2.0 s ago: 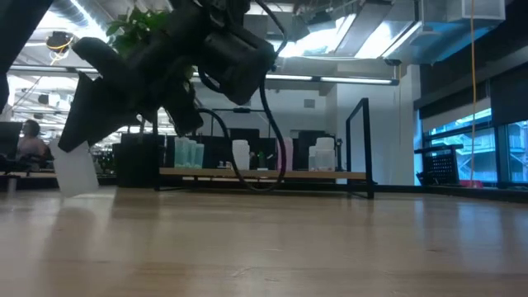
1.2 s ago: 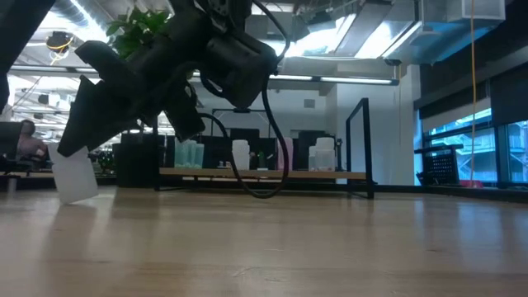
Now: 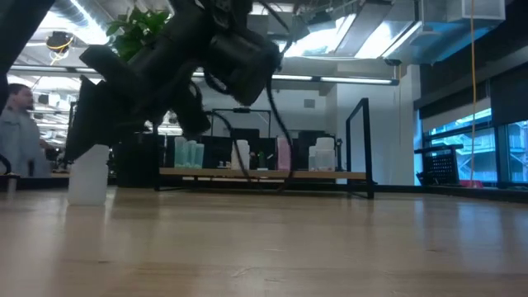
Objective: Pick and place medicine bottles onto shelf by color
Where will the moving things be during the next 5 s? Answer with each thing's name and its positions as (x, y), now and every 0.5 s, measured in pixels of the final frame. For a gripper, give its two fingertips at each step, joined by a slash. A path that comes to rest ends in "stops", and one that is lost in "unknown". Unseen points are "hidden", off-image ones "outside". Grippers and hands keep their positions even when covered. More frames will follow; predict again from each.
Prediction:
white medicine bottle: (88, 175) (88, 175) (88, 175) (88, 175) (88, 175) (88, 175) (116, 160) (219, 108) (230, 127) (232, 147) (235, 151)
robot's left gripper: (83, 157)/(64, 157) (104, 122)/(89, 123) (94, 125)/(90, 121) (93, 150)/(86, 152) (98, 160)/(93, 164) (91, 161)/(88, 163) (112, 153)/(113, 152) (213, 101)/(218, 96) (224, 119)/(230, 117) (227, 138)/(232, 138) (230, 142)/(235, 142)

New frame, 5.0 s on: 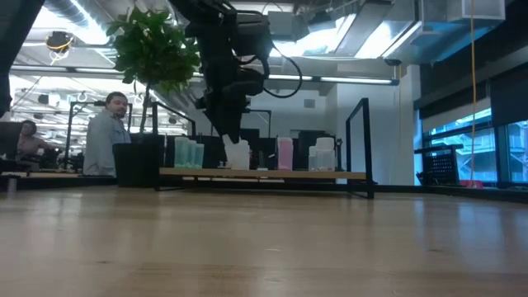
white medicine bottle: (235, 151) (234, 151) (233, 147) (229, 129) (231, 138) (236, 150) stops
robot's left gripper: (230, 142)/(235, 142) (229, 142)/(234, 142) (227, 143)/(232, 143) (230, 124)/(235, 123) (227, 127)/(229, 127) (238, 143)/(239, 143) stops

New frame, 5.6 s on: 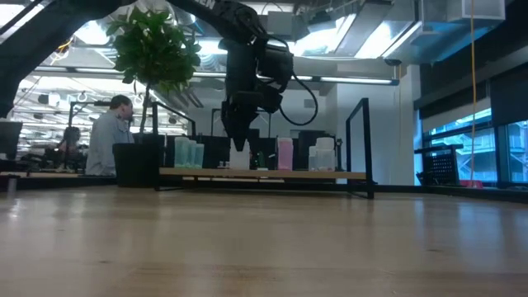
robot's left gripper: (235, 151)/(239, 150) (233, 150)/(238, 151) (232, 142)/(238, 142) (246, 106)/(252, 104) (239, 60)/(246, 54) (231, 10)/outside (218, 3)/outside (175, 13)/(176, 7) (171, 15)/(172, 14) (126, 10)/(126, 10) outside
robot's right gripper: outside outside outside outside outside outside outside/(369, 3) (362, 37)/(362, 37) outside outside outside

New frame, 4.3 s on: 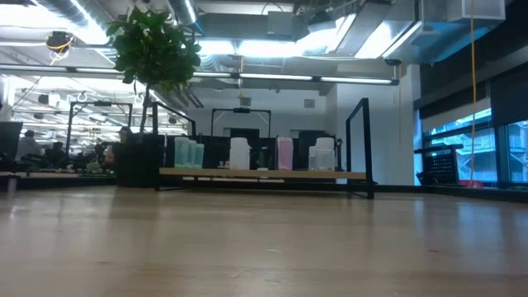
robot's left gripper: (152, 1)/(152, 1) outside outside outside outside (91, 17)/(91, 17) (96, 21)/(95, 20) (98, 25)/(96, 23) stops
robot's right gripper: outside outside outside outside outside outside (453, 45)/(453, 45) (447, 48)/(447, 48) (442, 50)/(441, 51) stops

